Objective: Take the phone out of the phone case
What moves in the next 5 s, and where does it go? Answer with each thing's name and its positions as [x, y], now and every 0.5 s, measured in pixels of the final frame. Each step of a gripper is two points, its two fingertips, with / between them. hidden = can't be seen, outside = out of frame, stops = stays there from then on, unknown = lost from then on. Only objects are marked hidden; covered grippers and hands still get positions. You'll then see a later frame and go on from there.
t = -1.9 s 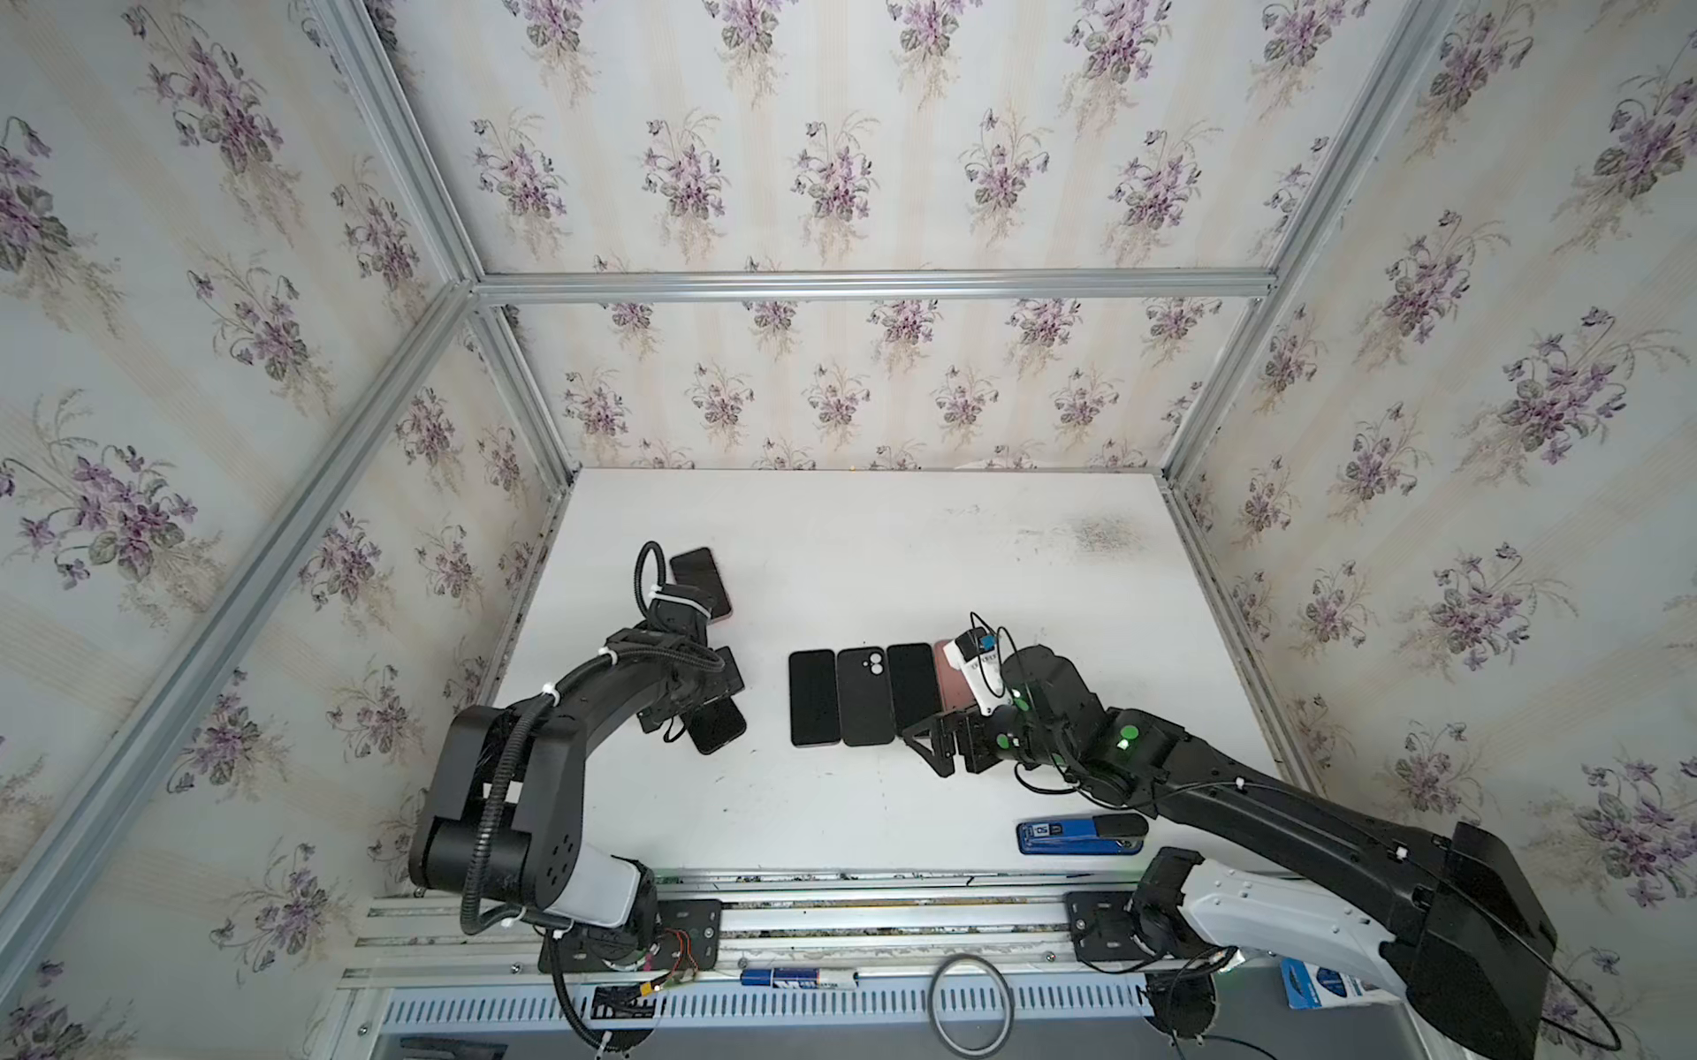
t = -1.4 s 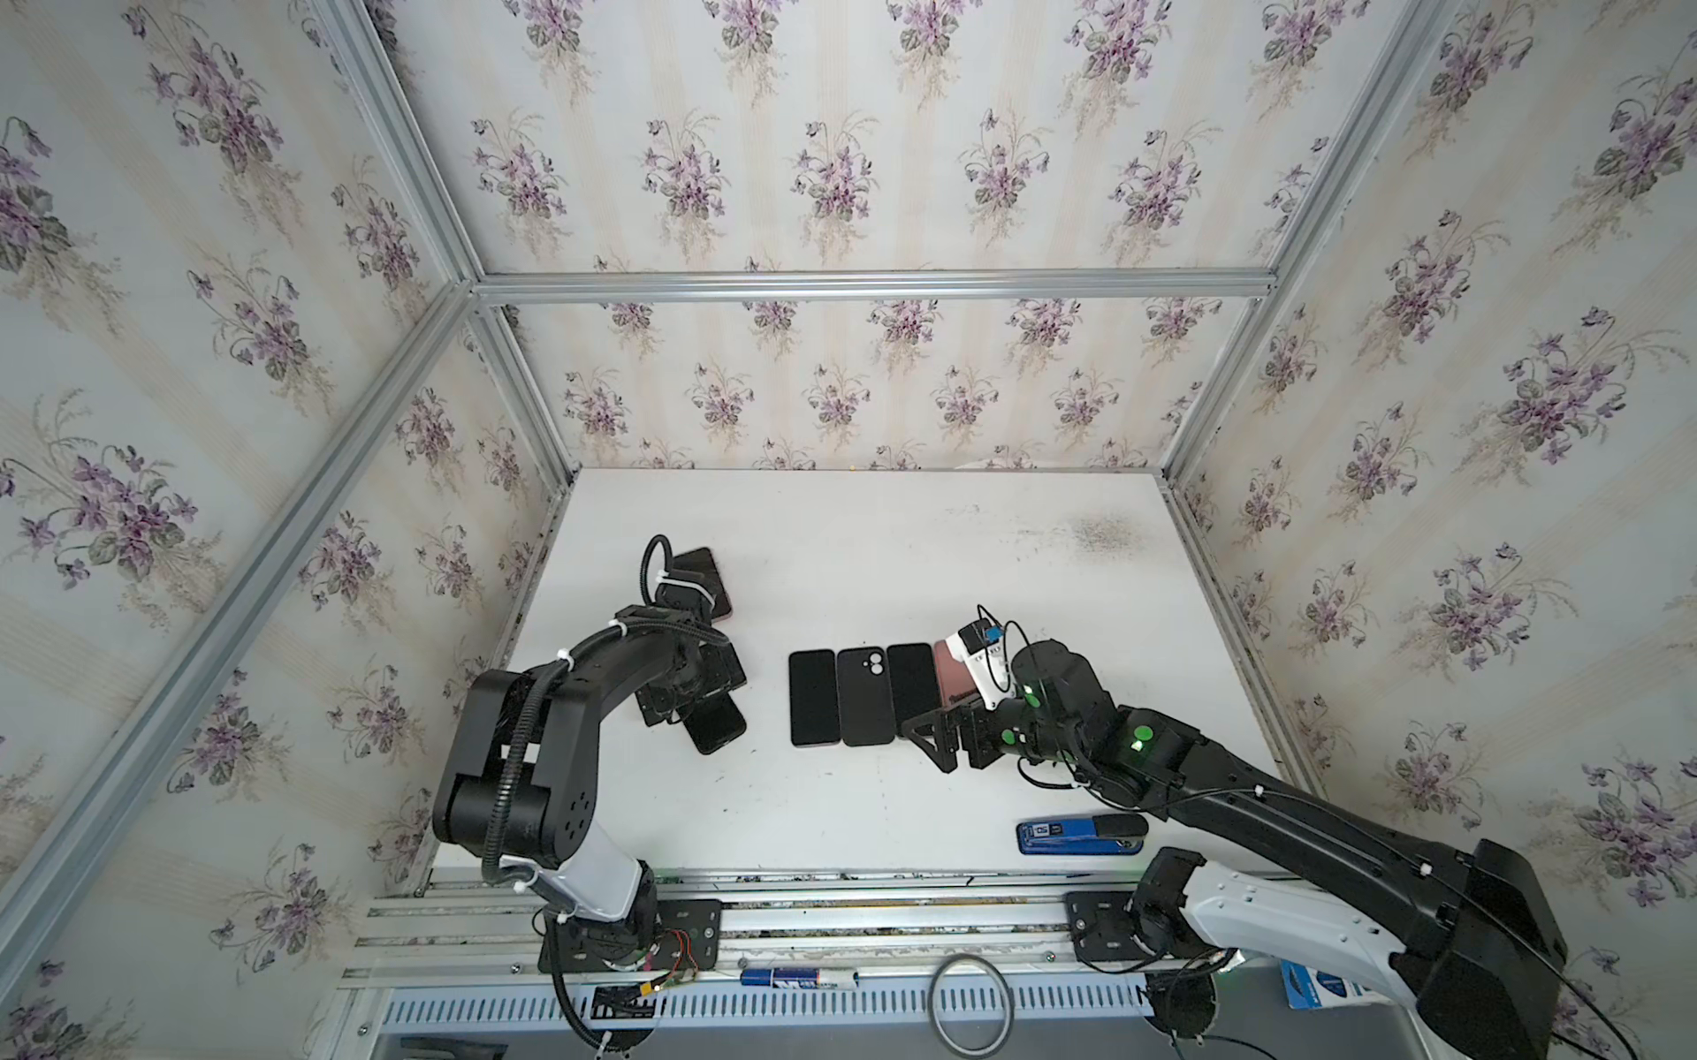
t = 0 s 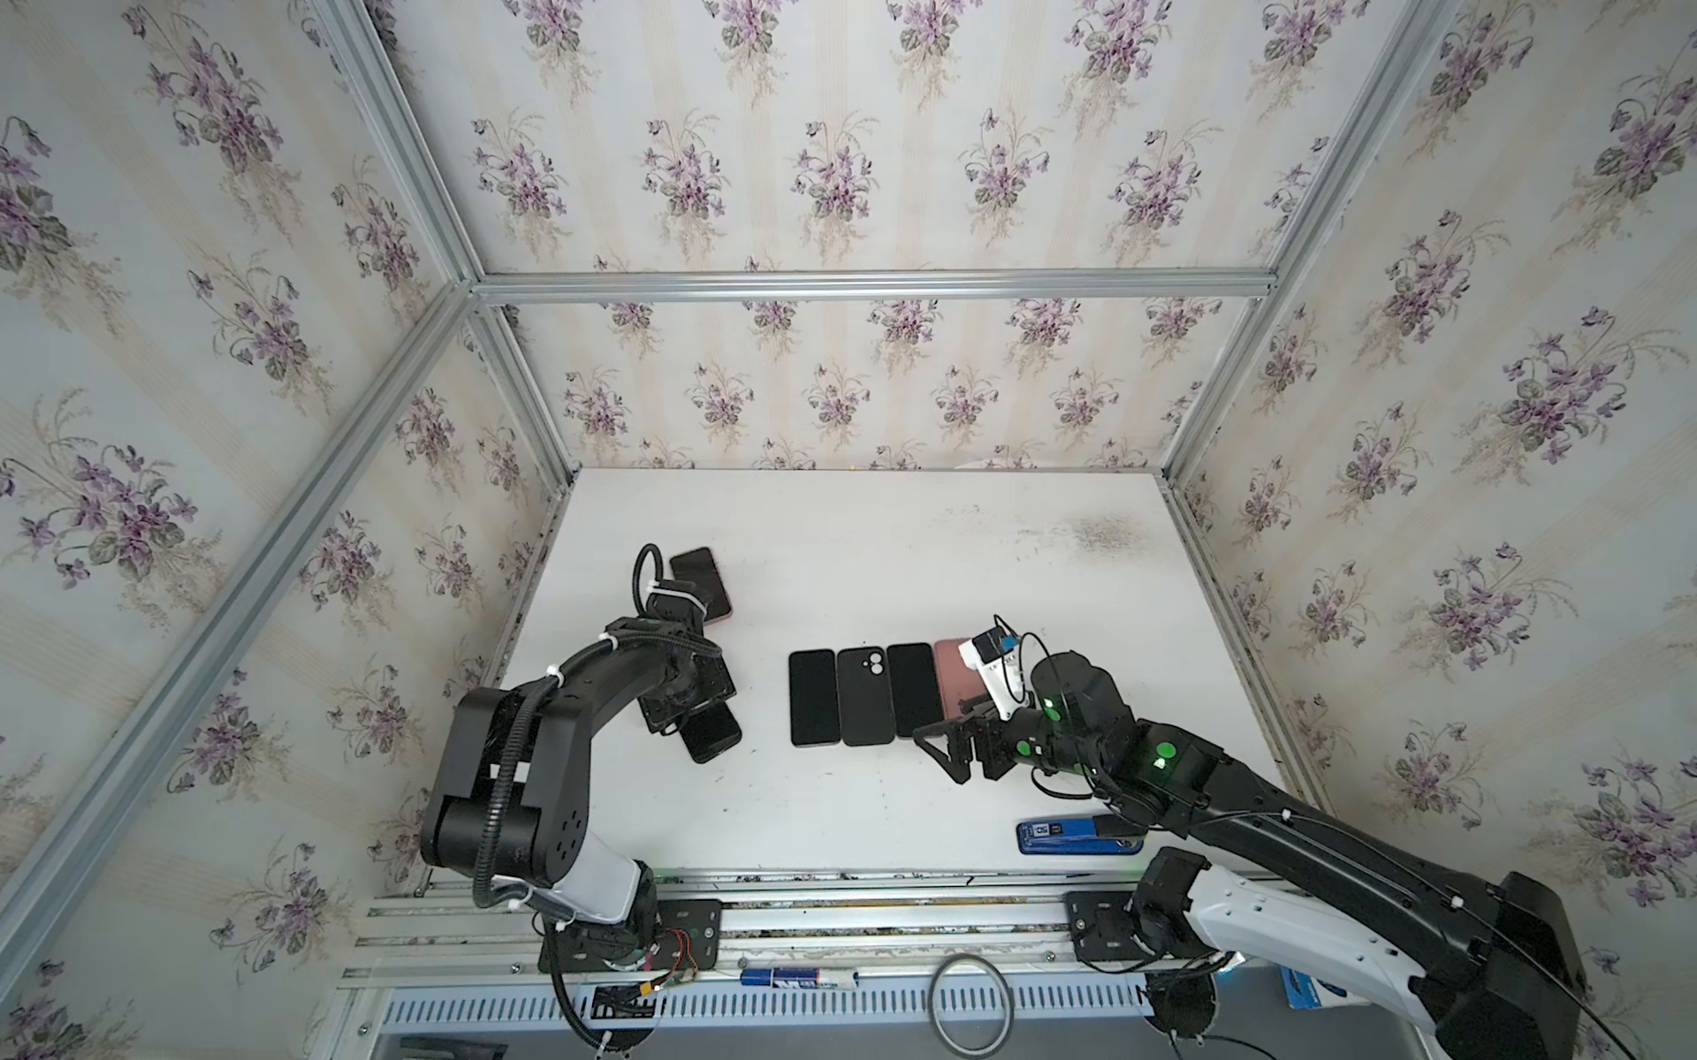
black smartphone: [705, 721] [708, 718] [744, 692] [786, 672] [821, 675] [834, 676] [842, 676] [862, 669] [917, 644] [914, 670] [906, 682]
black phone case: [705, 721] [708, 718] [744, 692] [786, 672] [821, 675] [834, 676] [842, 676] [862, 669] [917, 644] [914, 670] [906, 682]
robot's left gripper: [674, 719]/[722, 696] [680, 711]/[727, 690] [696, 697]/[743, 679] [762, 672]/[811, 665] [798, 673]/[849, 672] [809, 677]/[860, 678] [815, 673]/[866, 676] [792, 627]/[858, 634] [792, 600]/[855, 629] [847, 636]/[885, 693] [878, 655]/[891, 703]
robot's right gripper: [910, 736]/[954, 710] [908, 744]/[951, 720] [892, 745]/[932, 725] [855, 746]/[886, 723] [830, 738]/[854, 719] [827, 726]/[838, 718] [834, 719]/[837, 718] [856, 722]/[859, 720] [917, 686]/[920, 682] [908, 716]/[909, 710] [900, 722]/[900, 716]

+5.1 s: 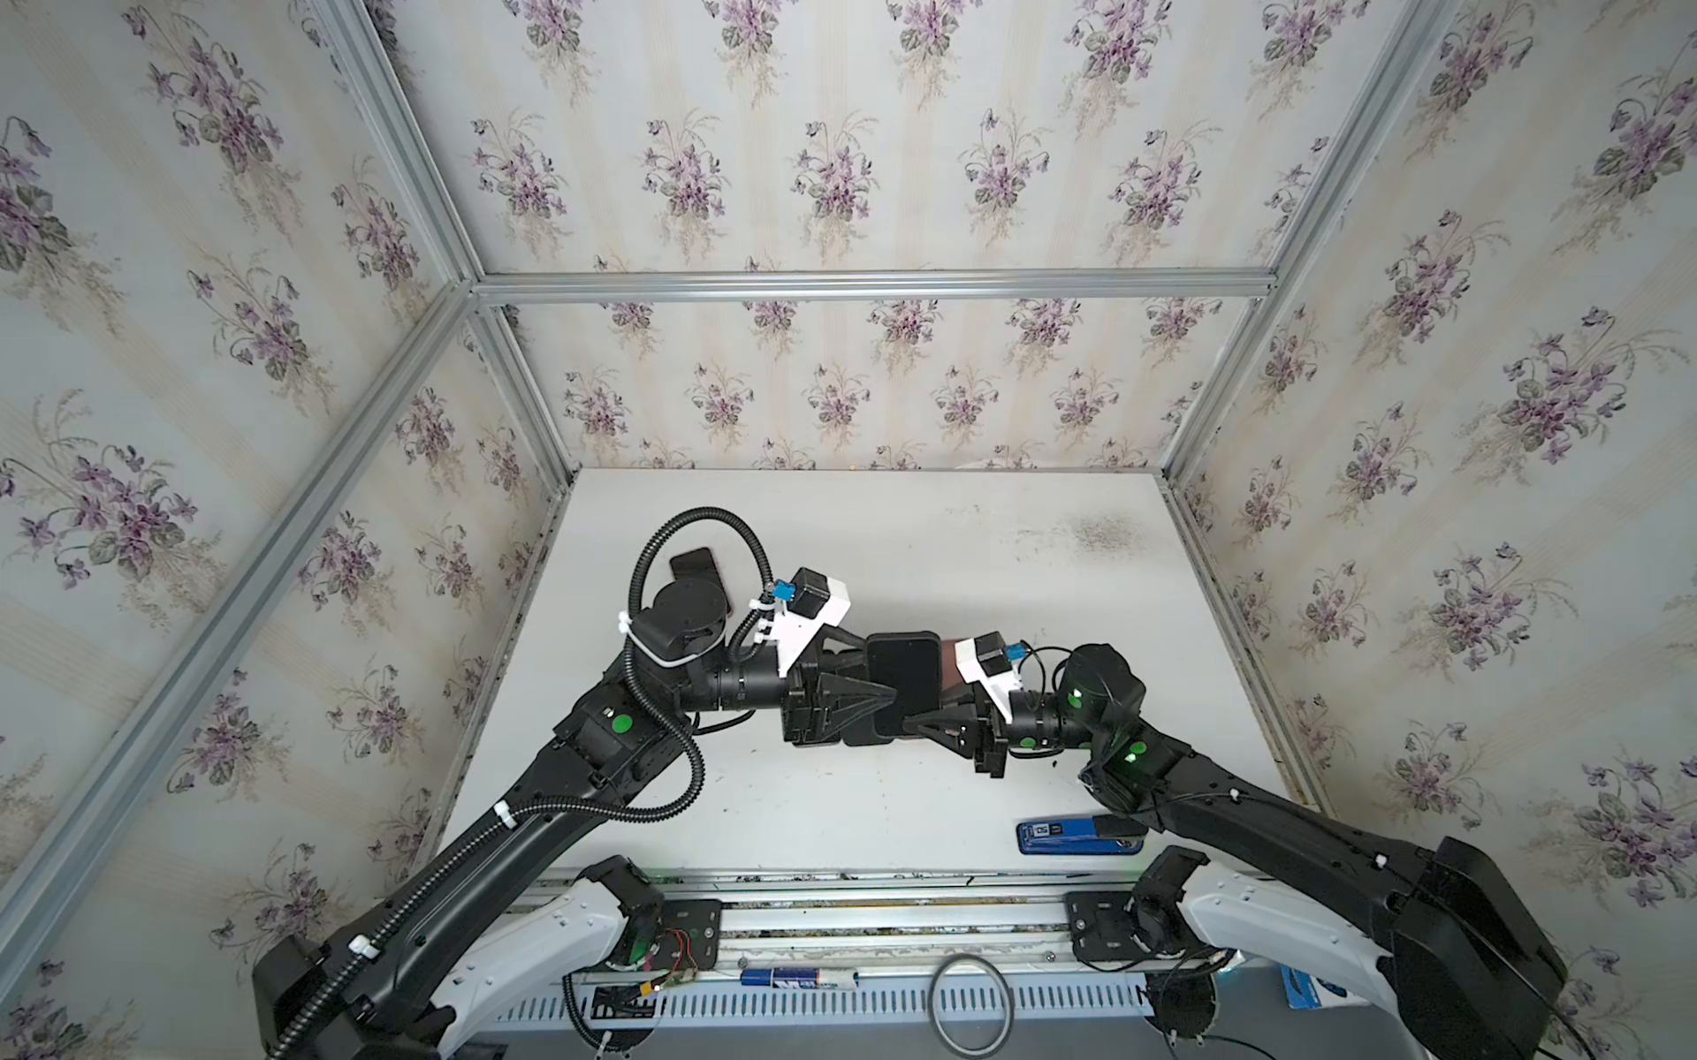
black smartphone: [904, 684] [909, 700] [899, 670] [878, 628] [862, 593] [861, 590] [860, 587] [875, 591] [871, 597] [862, 609] [861, 632]
black phone case: [904, 684] [909, 700] [899, 670] [878, 628] [862, 593] [861, 590] [860, 587] [875, 591] [871, 597] [862, 609] [861, 632]
robot's left gripper: [882, 654]/[893, 696] [901, 665]/[902, 671] [887, 633]/[890, 639] [826, 570]/[829, 569] [815, 574]/[817, 571] [812, 572]/[813, 569] [810, 570]/[812, 568] [826, 567]/[828, 564] [830, 566]/[832, 564] [824, 570]/[828, 570] [847, 603]/[850, 608]
robot's right gripper: [899, 723]/[899, 716] [901, 733]/[900, 727] [913, 731]/[925, 670] [921, 694]/[928, 663] [903, 668]/[901, 648] [897, 655]/[893, 644] [890, 655]/[889, 653] [875, 689]/[875, 687] [900, 693]/[913, 660] [941, 705]/[971, 655] [930, 700]/[956, 650]

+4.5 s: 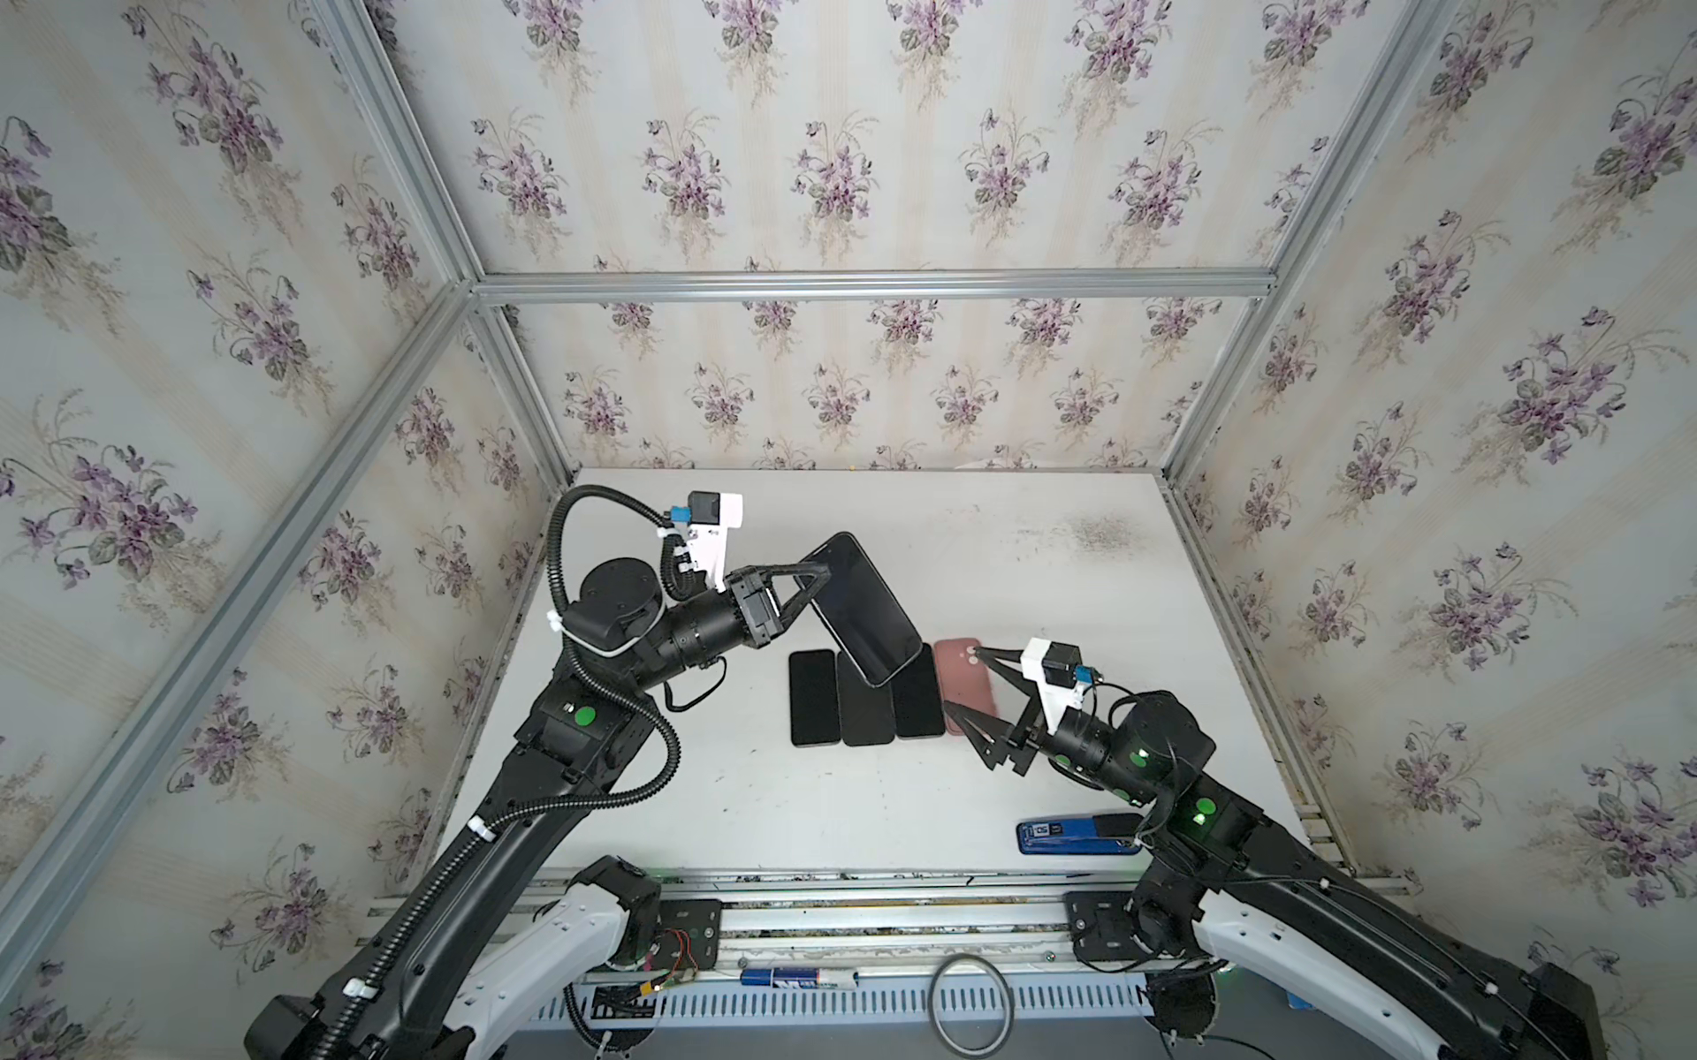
black smartphone: [862, 609] [861, 632] [860, 654] [859, 676] stops
black phone case: [862, 609] [861, 632] [860, 654] [859, 676] stops
robot's left gripper: [824, 570]/[828, 570] [847, 603]/[850, 608] [848, 637]/[850, 644] [849, 642]/[851, 649] [849, 643]/[851, 650] [849, 643]/[851, 650] [850, 644]/[851, 651] [855, 648]/[856, 654] [859, 644]/[860, 651] stops
robot's right gripper: [941, 705]/[971, 655] [930, 700]/[956, 650] [901, 721]/[908, 677] [896, 739]/[894, 701] [888, 730]/[886, 705] [886, 724]/[885, 715] [886, 726]/[885, 721] [879, 736]/[878, 730] [876, 730]/[875, 723] [865, 724]/[864, 717] [871, 704]/[870, 686]

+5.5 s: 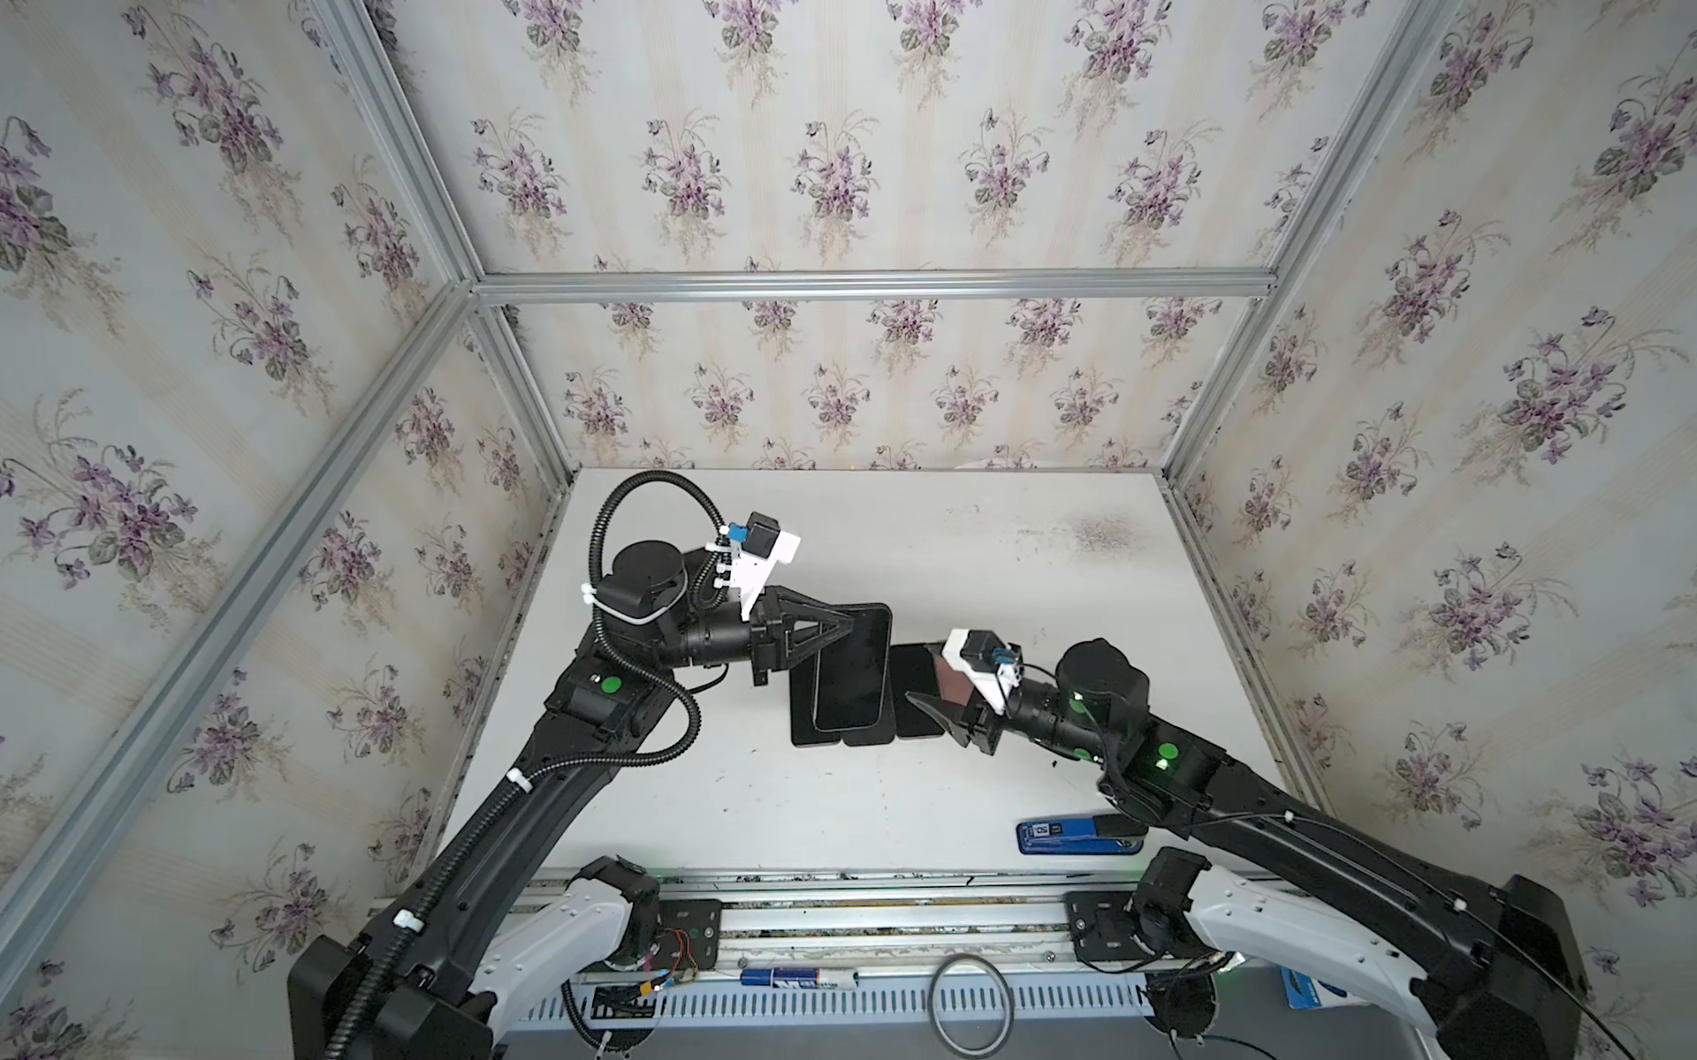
black smartphone: [851, 665] [867, 628] [880, 617] [882, 621] [885, 623] [887, 626] [888, 636] [888, 649] [890, 661] [895, 671] [900, 681]
black phone case: [851, 665] [867, 628] [880, 617] [882, 621] [885, 623] [887, 626] [888, 636] [888, 649] [890, 661] [895, 671] [900, 681]
robot's left gripper: [850, 619]/[851, 623] [846, 577]/[848, 576] [851, 569]/[851, 567] [854, 570]/[854, 568] [856, 575]/[856, 573] [859, 580]/[859, 578] [863, 579]/[863, 577] [862, 598]/[868, 583] [845, 612]/[870, 587] [838, 613]/[889, 613] [869, 658]/[925, 711]
robot's right gripper: [903, 694]/[924, 650] [928, 706]/[943, 680] [915, 706]/[919, 687] [910, 698]/[914, 681] [905, 693]/[910, 676] [912, 671]/[914, 661] [913, 668]/[913, 667] [910, 681]/[911, 681] [911, 692]/[912, 692] stops

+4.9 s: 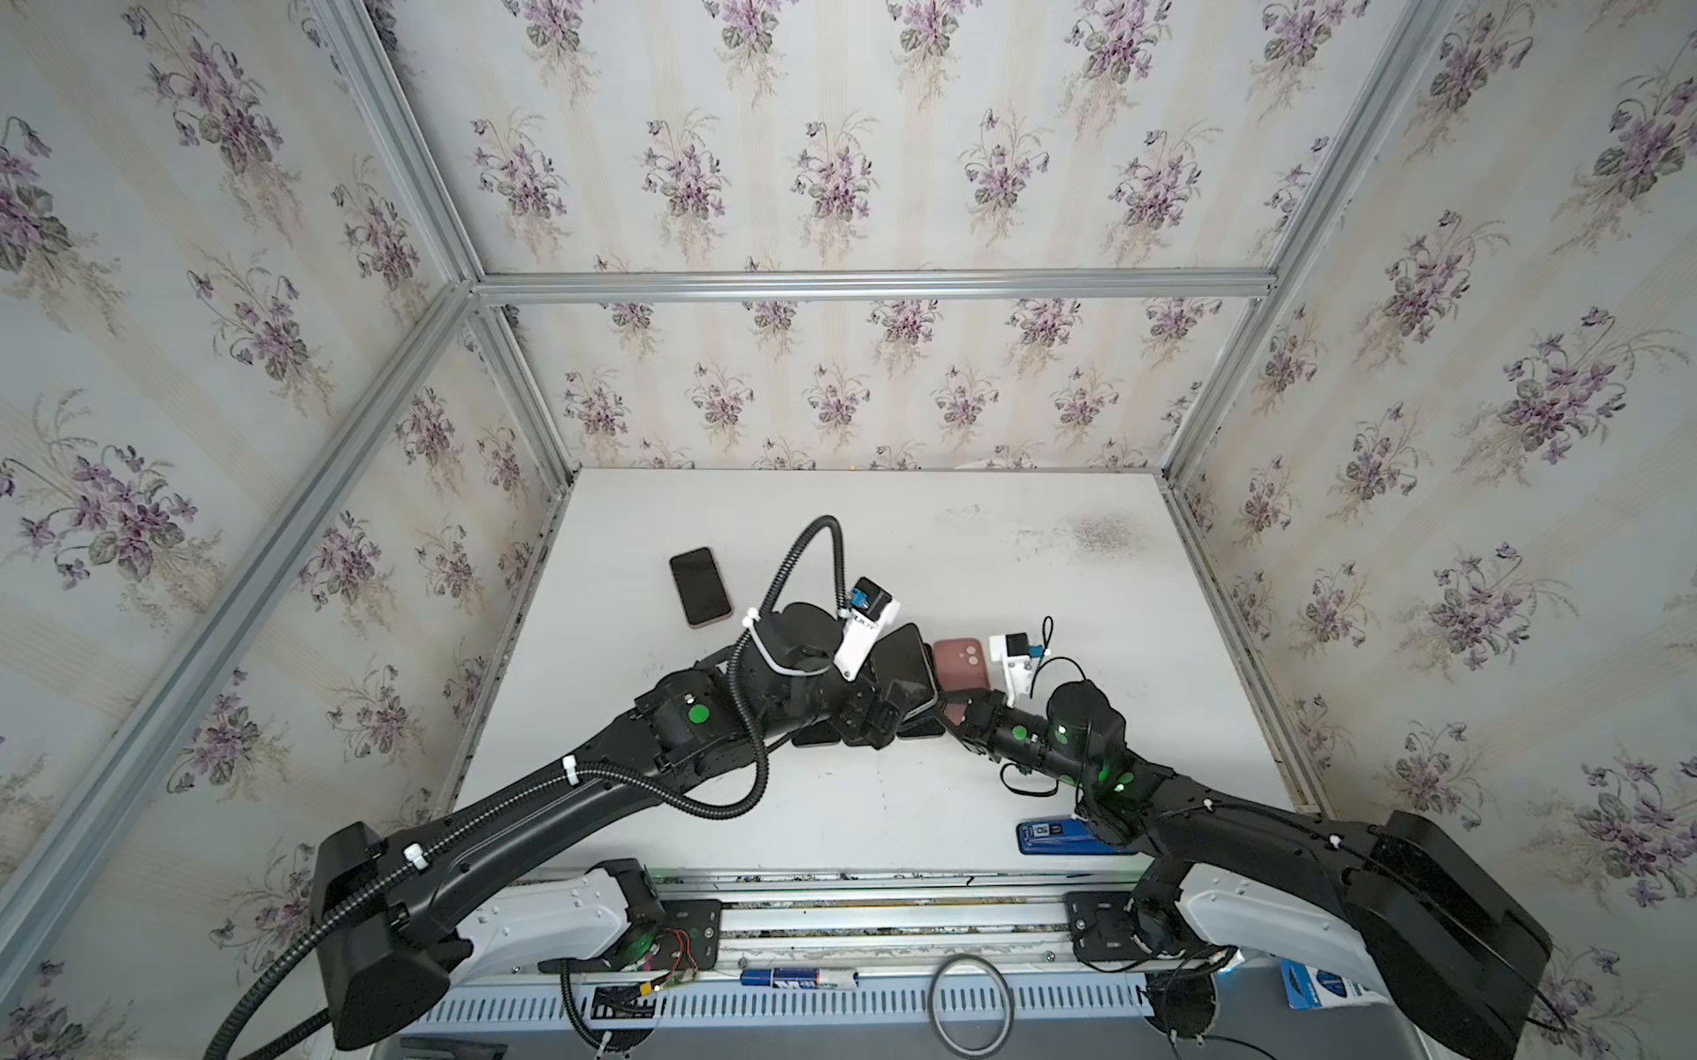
black phone case: [899, 678] [903, 685] [904, 686] [907, 686] [912, 687] [917, 689] [932, 685] [921, 667] [889, 638] [874, 622] [871, 616]
robot's left gripper: [861, 645]/[921, 691] [882, 680]/[924, 731] [882, 686]/[918, 729] [891, 676]/[913, 702] [904, 681]/[912, 690] [902, 689]/[906, 694] [885, 652]/[889, 657] [857, 596]/[861, 601] [816, 590]/[819, 595] [811, 596]/[813, 601] [804, 611]/[806, 616]
robot's right gripper: [917, 699]/[917, 700] [916, 702]/[917, 703] [916, 702]/[917, 703] [921, 696]/[921, 697] [924, 694]/[924, 695] [921, 700]/[922, 701] [944, 703]/[945, 704] [937, 695]/[938, 697] [888, 651]/[889, 653] [880, 619]/[881, 621] [874, 622]/[874, 624]

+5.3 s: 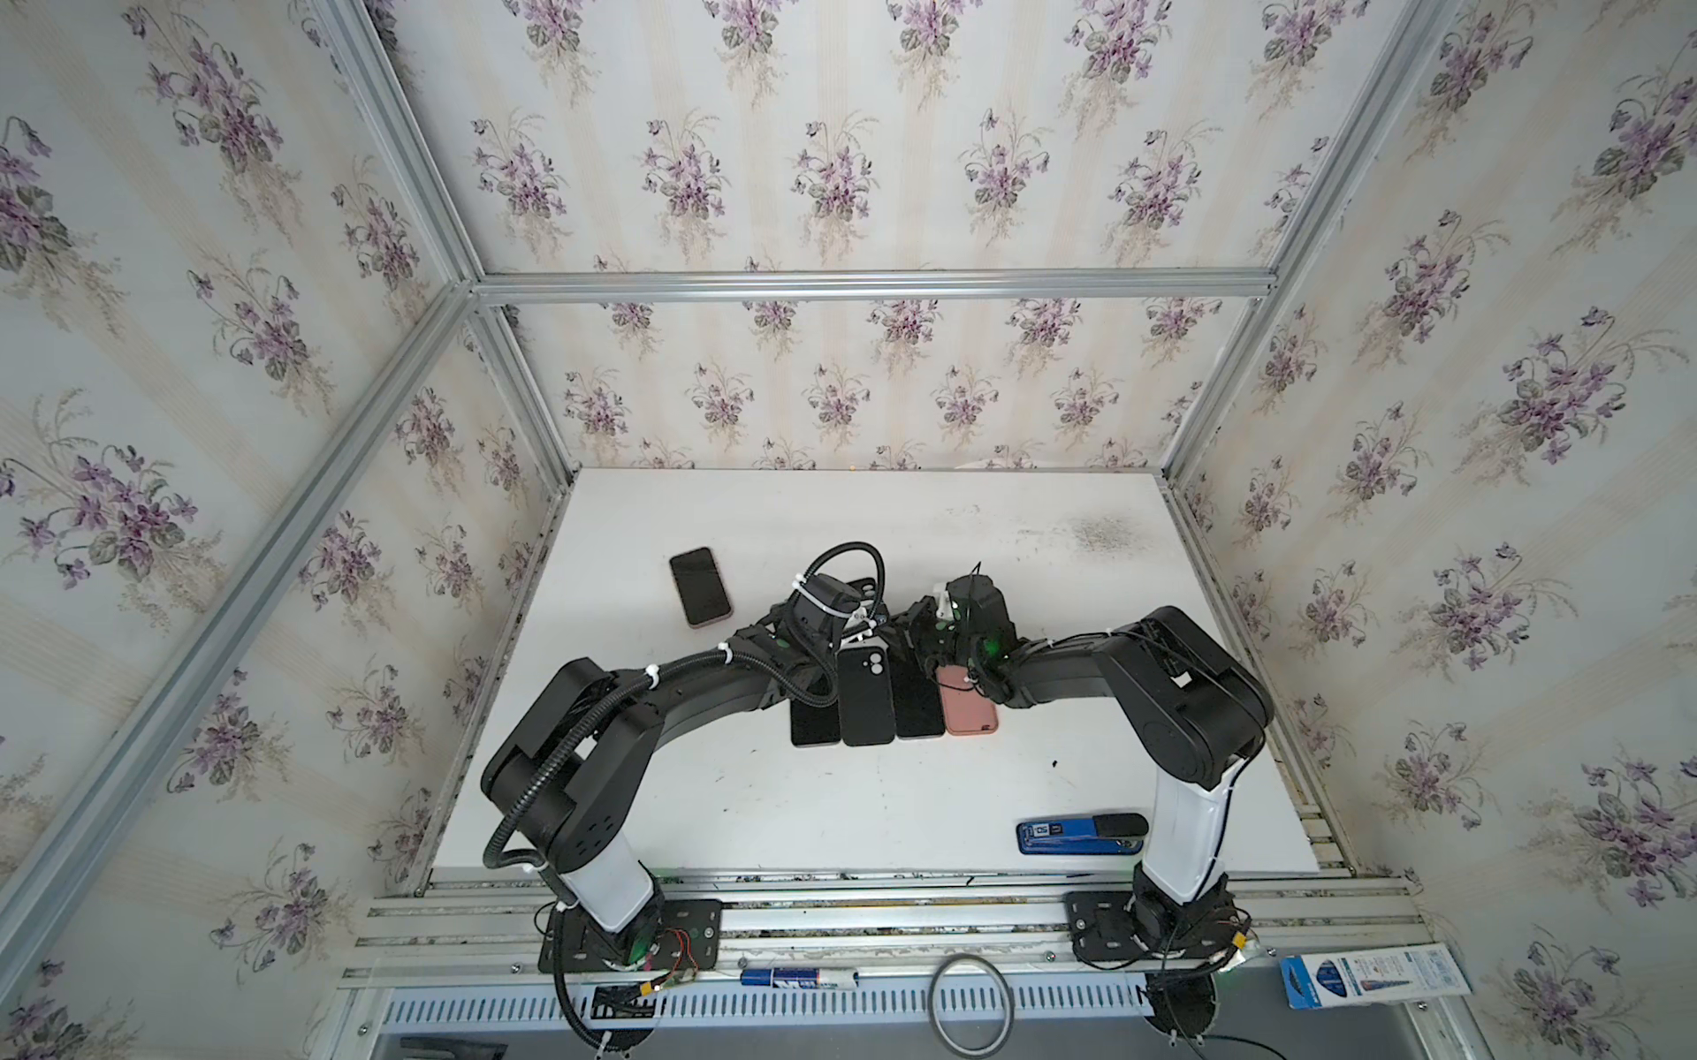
robot's left gripper: [804, 613]/[808, 627] [801, 612]/[806, 635] [795, 609]/[802, 639] [781, 568]/[805, 612] [747, 539]/[808, 580] [721, 540]/[793, 574] [715, 554]/[790, 569] [717, 583]/[783, 576] [733, 583]/[792, 571] [738, 595]/[758, 589] [741, 599]/[757, 595]
robot's right gripper: [873, 620]/[874, 622] [878, 616]/[879, 618] [877, 617]/[878, 619] [872, 609]/[872, 611] [865, 609]/[865, 611] [851, 613]/[857, 624] [845, 596]/[865, 627] [845, 592]/[876, 629] [861, 605]/[879, 615] [862, 667]/[862, 667] [862, 659]/[862, 659]

